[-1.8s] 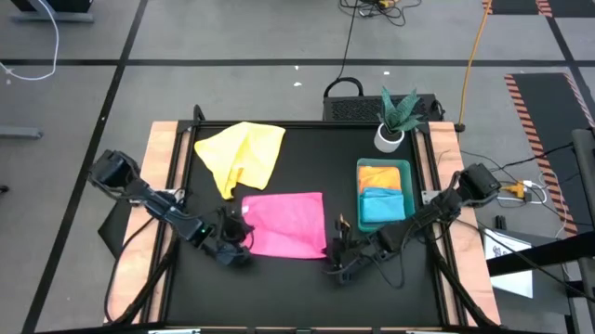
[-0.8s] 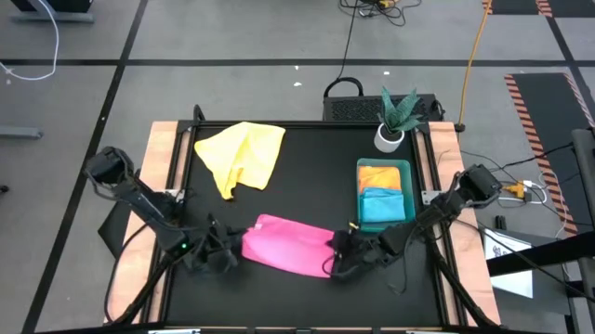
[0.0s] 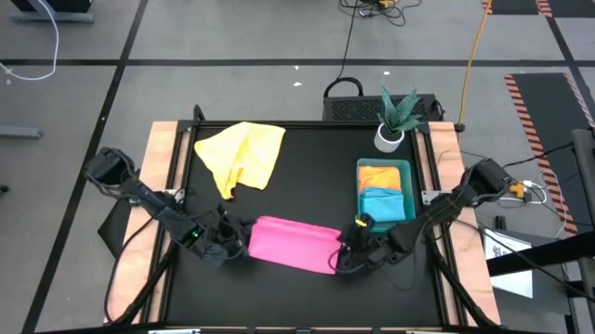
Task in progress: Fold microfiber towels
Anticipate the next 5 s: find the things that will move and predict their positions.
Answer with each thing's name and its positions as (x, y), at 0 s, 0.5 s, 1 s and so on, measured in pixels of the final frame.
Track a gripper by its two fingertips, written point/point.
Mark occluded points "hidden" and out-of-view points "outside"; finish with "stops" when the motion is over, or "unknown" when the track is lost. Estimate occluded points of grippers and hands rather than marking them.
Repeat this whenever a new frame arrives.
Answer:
pink microfiber towel: (296, 245) (298, 243) (301, 241) (302, 240) (300, 239) (300, 239) (301, 237) (304, 223) (304, 223) (315, 218) (315, 218)
left gripper: (257, 220)/(257, 223) (261, 221)/(262, 226) (265, 223)/(267, 230) (267, 222)/(270, 231) (266, 222)/(268, 231) (267, 235)/(268, 243) (267, 248)/(267, 251) (263, 256)/(263, 264) (263, 234)/(264, 238) (266, 259)/(266, 265) (277, 227)/(277, 238)
right gripper: (337, 238)/(337, 240) (336, 231)/(337, 236) (335, 225)/(337, 231) (335, 221)/(338, 227) (334, 227)/(337, 232) (323, 255)/(331, 263) (318, 267)/(324, 262) (325, 224)/(327, 226) (305, 246)/(310, 252) (333, 224)/(335, 227) (300, 240)/(306, 250)

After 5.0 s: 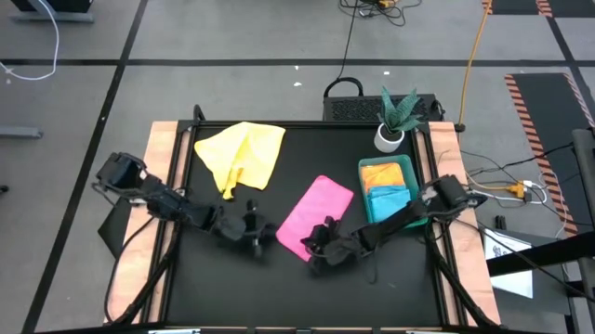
pink microfiber towel: (315, 218) (316, 232) (313, 241) (312, 247) (311, 251) (310, 252) (310, 252) (309, 256) (309, 261) stops
left gripper: (277, 227)/(277, 238) (286, 240)/(286, 247) (287, 250)/(285, 259) (292, 260)/(291, 265) (292, 271)/(292, 272) (293, 270)/(293, 272) (295, 267)/(295, 269) (298, 264)/(298, 266) (301, 259)/(301, 261) (304, 254)/(304, 255) (303, 250)/(303, 252)
right gripper: (300, 240)/(306, 250) (314, 263)/(316, 266) (322, 264)/(323, 270) (317, 250)/(318, 255) (315, 230)/(317, 233) (310, 256)/(313, 258) (299, 289)/(302, 297) (296, 298)/(299, 308) (299, 299)/(301, 306) (301, 301)/(302, 305) (303, 286)/(304, 290)

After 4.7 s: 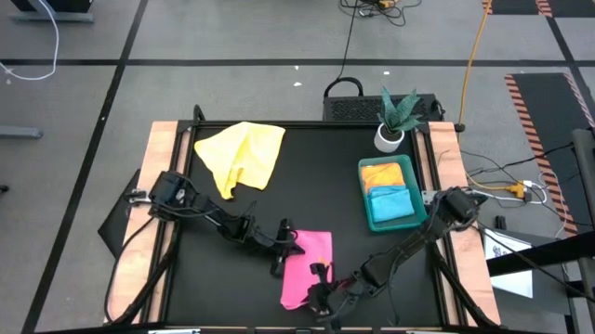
pink microfiber towel: (308, 268) (308, 262) (308, 259) (308, 259) (309, 259) (306, 253) (305, 252) (305, 251) stops
left gripper: (305, 251)/(305, 253) (302, 249)/(302, 251) (300, 249)/(300, 250) (300, 250)/(300, 252) (299, 251)/(299, 253) (288, 243)/(287, 250) (283, 240)/(282, 248) (286, 241)/(285, 247) (289, 244)/(288, 247) (296, 230)/(295, 233) (295, 226)/(294, 229)
right gripper: (302, 302)/(303, 304) (303, 276)/(305, 280) (304, 267)/(307, 269) (305, 269)/(308, 267) (305, 271)/(309, 265) (302, 243)/(308, 238) (302, 239)/(307, 235) (303, 235)/(307, 233) (305, 229)/(308, 230) (318, 228)/(318, 233) (321, 224)/(323, 227)

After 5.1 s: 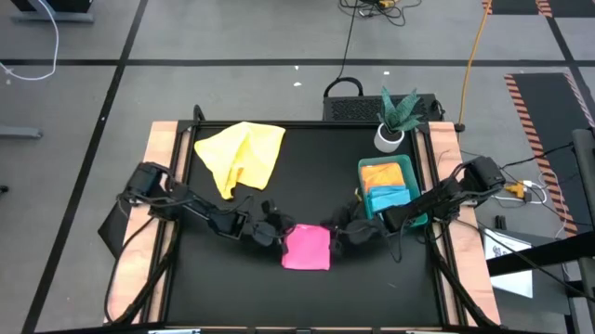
pink microfiber towel: (306, 247) (307, 244) (307, 242) (308, 241) (308, 241) (308, 241) (308, 242) (307, 253) (306, 259) (306, 257) (305, 247)
left gripper: (295, 225)/(294, 229) (296, 226)/(295, 229) (297, 227)/(297, 230) (298, 228)/(298, 231) (303, 237)/(303, 238) (305, 234)/(305, 236) (306, 235)/(306, 236) (302, 240)/(302, 242) (299, 241)/(298, 243) (299, 257)/(298, 260) (290, 252)/(288, 257)
right gripper: (321, 223)/(324, 225) (321, 222)/(324, 226) (322, 221)/(324, 226) (321, 226)/(325, 238) (318, 273)/(324, 279) (307, 262)/(312, 275) (303, 252)/(308, 265) (303, 262)/(306, 268) (305, 268)/(307, 271) (305, 263)/(307, 265) (305, 234)/(307, 252)

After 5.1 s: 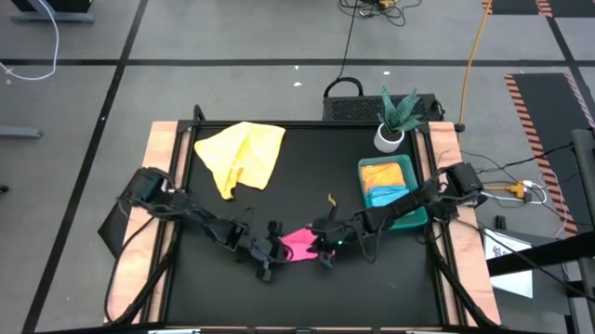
left gripper: (287, 250)/(285, 255) (283, 246)/(281, 254) (282, 244)/(280, 252) (290, 243)/(288, 249) (288, 238)/(287, 245) (286, 238)/(284, 246) (289, 238)/(287, 246) (292, 243)/(291, 248) (298, 242)/(298, 245) (302, 237)/(302, 239) (301, 238)/(301, 240)
right gripper: (305, 227)/(307, 250) (307, 230)/(309, 252) (308, 237)/(308, 254) (304, 250)/(304, 252) (302, 246)/(306, 242) (301, 244)/(305, 239) (303, 241)/(307, 237) (304, 236)/(308, 233) (310, 235)/(313, 234) (321, 231)/(324, 234) (324, 230)/(327, 233)

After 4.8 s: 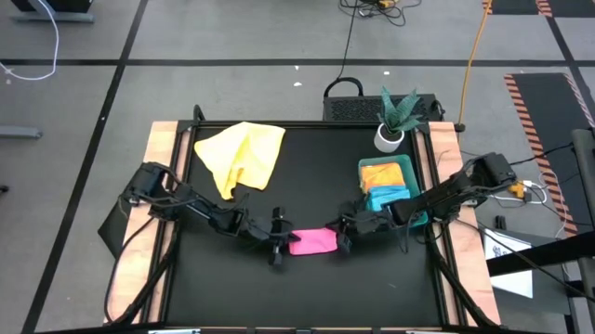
pink microfiber towel: (312, 241) (312, 240) (311, 241) (311, 238) (311, 238) (310, 238) (317, 230) (352, 199) (381, 175) (383, 171) (386, 168)
left gripper: (301, 238)/(301, 240) (300, 239)/(300, 241) (302, 240)/(302, 242) (303, 234)/(303, 236) (302, 236)/(302, 238) (302, 235)/(302, 238) (298, 234)/(298, 238) (293, 233)/(293, 240) stops
right gripper: (325, 225)/(328, 228) (323, 235)/(325, 237) (321, 233)/(322, 236) (319, 232)/(322, 234) (315, 245)/(320, 245) (303, 241)/(310, 252) (310, 232)/(313, 237) (345, 202)/(348, 207) (373, 177)/(376, 182) (371, 171)/(376, 179) (370, 164)/(376, 176)

